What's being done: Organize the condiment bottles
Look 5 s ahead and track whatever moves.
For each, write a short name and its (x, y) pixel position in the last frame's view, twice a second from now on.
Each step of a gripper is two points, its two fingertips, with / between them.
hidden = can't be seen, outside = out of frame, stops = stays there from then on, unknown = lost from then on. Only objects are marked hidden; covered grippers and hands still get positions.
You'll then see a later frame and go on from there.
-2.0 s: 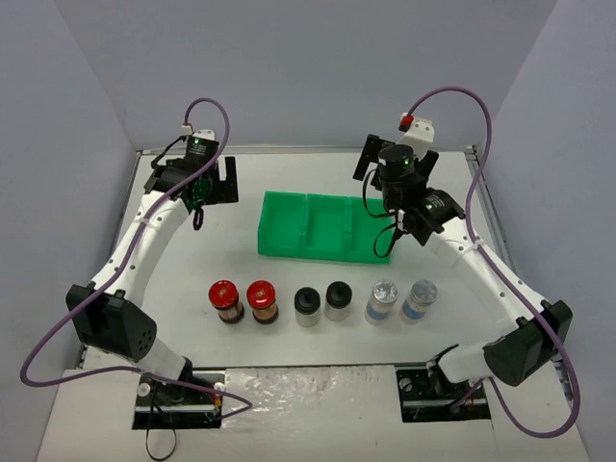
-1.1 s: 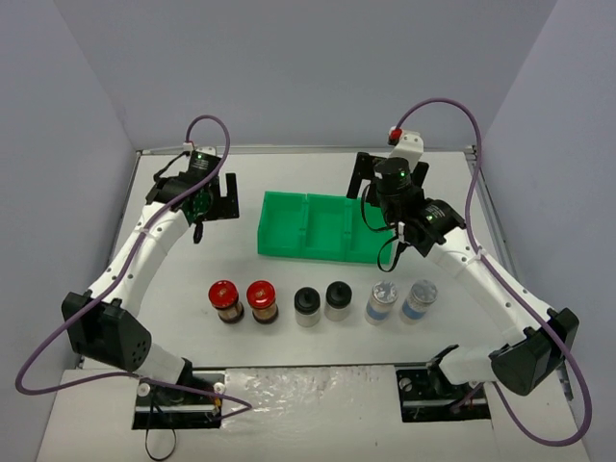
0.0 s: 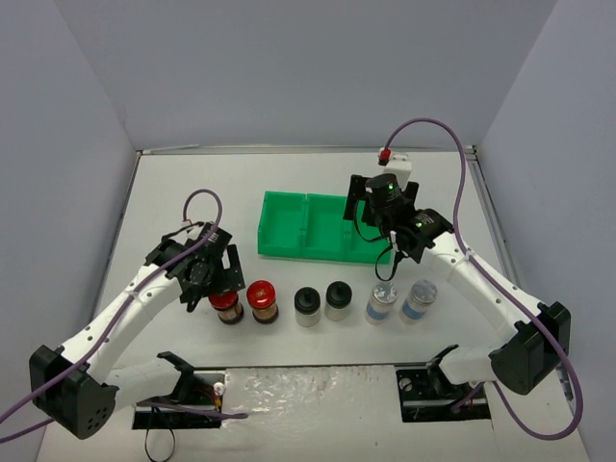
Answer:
red-lidded sauce jar: (225, 301) (225, 301) (224, 298) (223, 245) (257, 208) (279, 196) (284, 196) (283, 199) stops
robot's left gripper: (205, 296)/(239, 288) (210, 313)/(242, 306) (219, 309)/(241, 304) (217, 255)/(240, 253) (253, 212)/(275, 214) (277, 200)/(296, 204) (281, 202)/(299, 206) (277, 204)/(295, 207) (279, 206)/(297, 209) (274, 205)/(299, 209) (263, 192)/(294, 195)
robot's right gripper: (350, 204)/(385, 208) (351, 208)/(386, 213) (353, 209)/(388, 214) (354, 209)/(389, 214) (355, 208)/(390, 214) (357, 207)/(392, 213) (359, 208)/(394, 214) (359, 208)/(395, 215) (360, 210)/(395, 218) stops

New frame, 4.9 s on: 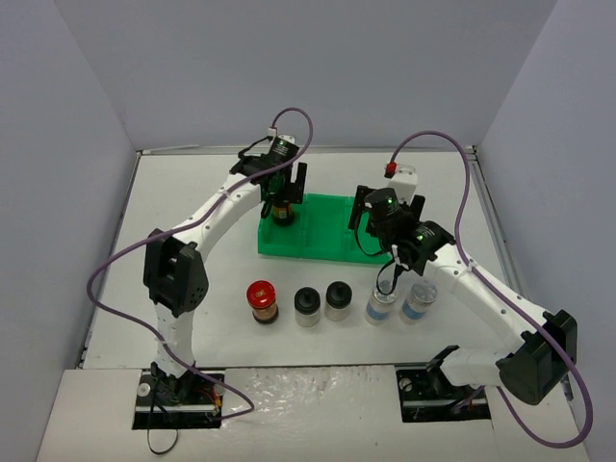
red-lidded sauce jar: (263, 302) (263, 302) (263, 302) (263, 301) (265, 299) (272, 250) (275, 224) (278, 214) (280, 224) stops
robot's left gripper: (266, 194)/(296, 197) (244, 245)/(277, 248) (245, 290)/(278, 293) (248, 299)/(279, 303) (258, 297)/(281, 299) (266, 249)/(290, 253) (266, 227)/(288, 231) (272, 212)/(293, 216) (273, 225)/(294, 229) stops

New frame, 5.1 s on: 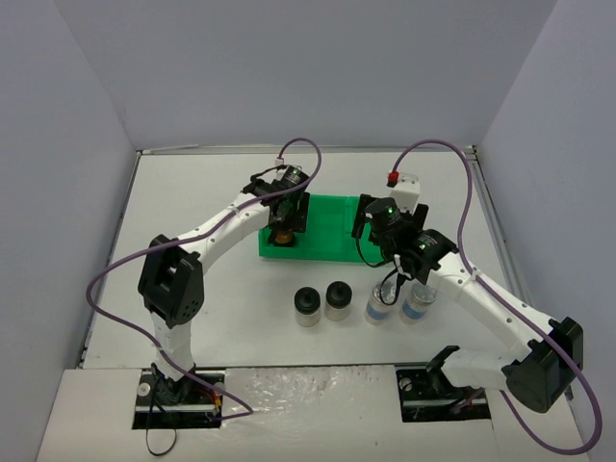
black-capped white shaker: (338, 300) (338, 300) (338, 300) (338, 300) (338, 300) (338, 300) (336, 283) (344, 242) (342, 213) (333, 205) (329, 208)
robot's left gripper: (273, 225)/(296, 228) (264, 224)/(294, 227) (257, 211)/(288, 214) (254, 207)/(286, 210) (252, 208)/(285, 210) (251, 208)/(284, 210) (251, 208)/(283, 210) (251, 208)/(283, 210) (252, 209)/(284, 212) (236, 210)/(268, 210) (220, 204)/(252, 201)
robot's right gripper: (361, 221)/(397, 228) (359, 223)/(394, 229) (347, 243)/(383, 244) (327, 287)/(361, 281) (324, 297)/(357, 290) (326, 298)/(346, 293) (322, 283)/(342, 278) (344, 230)/(366, 230) (339, 207)/(360, 207) (327, 204)/(347, 203) (319, 208)/(338, 207)

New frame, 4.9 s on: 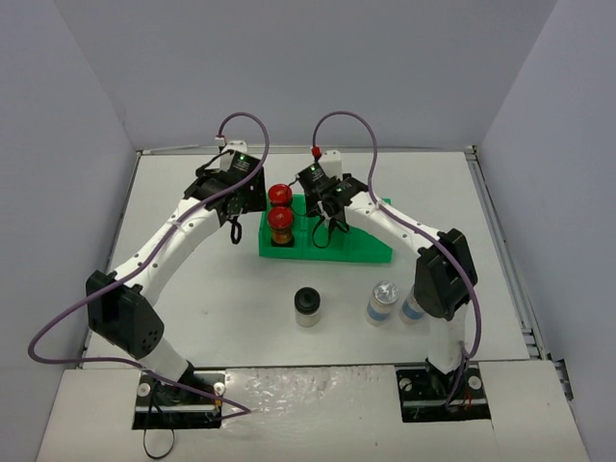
black-capped white shaker: (307, 306) (307, 306) (307, 306) (307, 306) (307, 306) (307, 306) (306, 312) (305, 315) (305, 315) (306, 315) (323, 271)
robot's left gripper: (220, 204)/(253, 201) (217, 203)/(250, 200) (216, 203)/(249, 200) (217, 204)/(250, 201) (217, 208)/(250, 205) (212, 207)/(244, 204) stops
robot's right gripper: (319, 207)/(339, 206) (317, 212)/(336, 210) (317, 210)/(335, 209) (312, 208)/(342, 206) (314, 201)/(348, 199) (298, 266)/(331, 257) (292, 294)/(325, 282) (286, 305)/(318, 292) (288, 319)/(319, 305) (295, 314)/(314, 306) (306, 273)/(326, 268)

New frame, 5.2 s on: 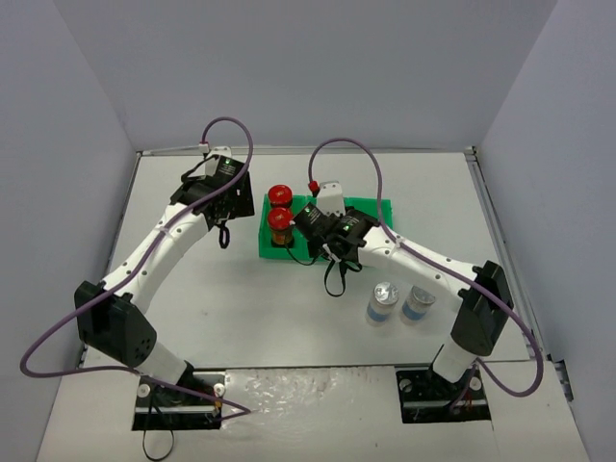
black-capped white shaker: (330, 250) (330, 230) stops
robot's right gripper: (321, 244)/(342, 242) (320, 224)/(339, 222) (319, 227)/(338, 225) (317, 232)/(336, 230) (314, 234)/(336, 232) (308, 237)/(338, 233) (315, 218)/(350, 216) (345, 243)/(380, 243) (344, 274)/(379, 272) (361, 287)/(396, 288) (368, 298)/(395, 299)

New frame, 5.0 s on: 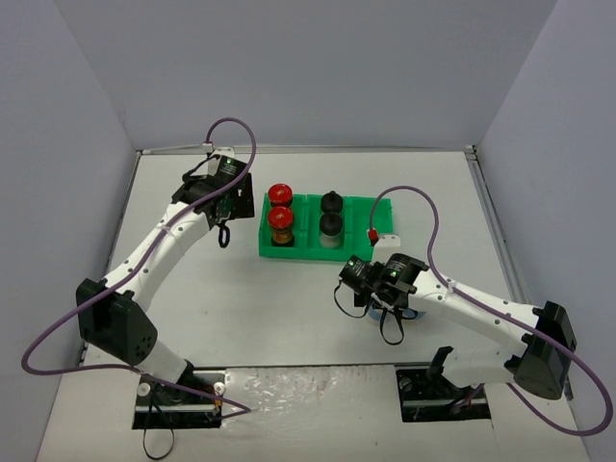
silver-capped bottle with blue label: (381, 302) (381, 302) (369, 258) (370, 220) (371, 207) stops
robot's right gripper: (367, 298)/(396, 299) (369, 298)/(390, 299) (356, 246)/(378, 249) (364, 204)/(385, 208) (363, 201)/(382, 204) (359, 205)/(377, 208) (360, 202)/(377, 205) (361, 202)/(379, 205) (354, 199)/(383, 204) (367, 209)/(400, 215) (397, 257)/(430, 268)

